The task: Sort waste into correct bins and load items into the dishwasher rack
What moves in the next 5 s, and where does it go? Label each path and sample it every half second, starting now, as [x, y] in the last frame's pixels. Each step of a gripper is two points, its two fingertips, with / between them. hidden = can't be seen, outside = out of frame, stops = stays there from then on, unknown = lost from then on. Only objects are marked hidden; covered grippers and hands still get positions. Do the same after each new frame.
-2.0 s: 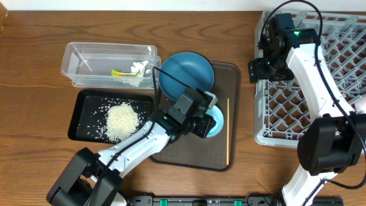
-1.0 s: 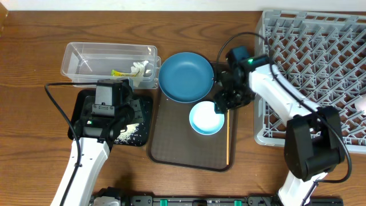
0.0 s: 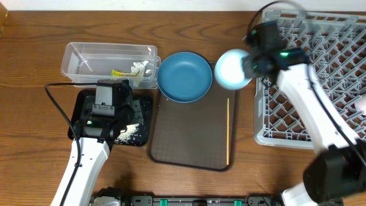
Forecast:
small light blue bowl: [233, 69] hidden [351, 33] [350, 47] [335, 50] [327, 56] stops
dark blue plate: [185, 77] [185, 77] [185, 77] [185, 77] [185, 77] [185, 77] [185, 77] [185, 78] [194, 76] [224, 57] [261, 46]
robot's right gripper: [255, 63]/[255, 63] [331, 24]/[331, 24] outside [363, 52]/[363, 52] [329, 55]/[335, 54] [314, 61]/[327, 59] [254, 41]/[271, 37] [211, 71]/[221, 68] [215, 78]/[215, 78] [267, 34]/[267, 34] [353, 1]/[353, 1]

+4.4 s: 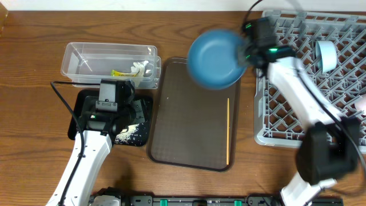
dark blue plate: [217, 60] [254, 48] [291, 37] [318, 28] [307, 30] [305, 31] stops
robot's right gripper: [249, 49]/[249, 49] outside [344, 21]/[344, 21] [325, 24]/[329, 24] [306, 40]/[314, 38] [297, 33]/[316, 30] [252, 63]/[272, 62] [224, 113]/[239, 112] [220, 125]/[233, 124] [221, 125]/[233, 125] [228, 125]/[228, 125]

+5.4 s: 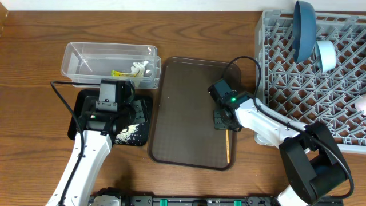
wooden chopstick: [227, 129] [238, 98] [279, 94] [274, 97] [270, 103] [269, 106] stops
robot's left gripper: [133, 111]/[148, 108] [133, 111]/[148, 108] [133, 111]/[148, 108] [133, 111]/[148, 108] [133, 111]/[148, 108] [135, 102]/[156, 101] [125, 117]/[149, 115] [101, 123]/[132, 122] [97, 125]/[129, 124] stops
robot's right gripper: [227, 123]/[227, 123] [241, 87]/[241, 87] [281, 84]/[281, 84] [276, 87]/[276, 87] [273, 89]/[277, 89] [264, 60]/[283, 62] [271, 73]/[300, 77] [278, 88]/[310, 90] [271, 120]/[301, 123] [269, 131]/[299, 135] [269, 131]/[299, 135]

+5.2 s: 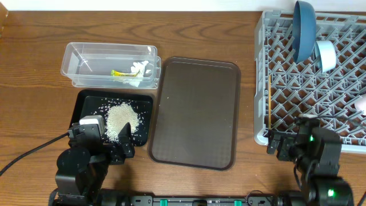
robot's left gripper: [97, 125]/[129, 124] [97, 125]/[129, 124] [97, 125]/[129, 124] [97, 125]/[129, 124] [97, 125]/[129, 124] [97, 125]/[129, 124] [95, 138]/[126, 134] [99, 121]/[128, 118] [103, 116]/[133, 117] stops
robot's right gripper: [269, 131]/[300, 134] [267, 118]/[300, 114] [262, 119]/[295, 114] stops

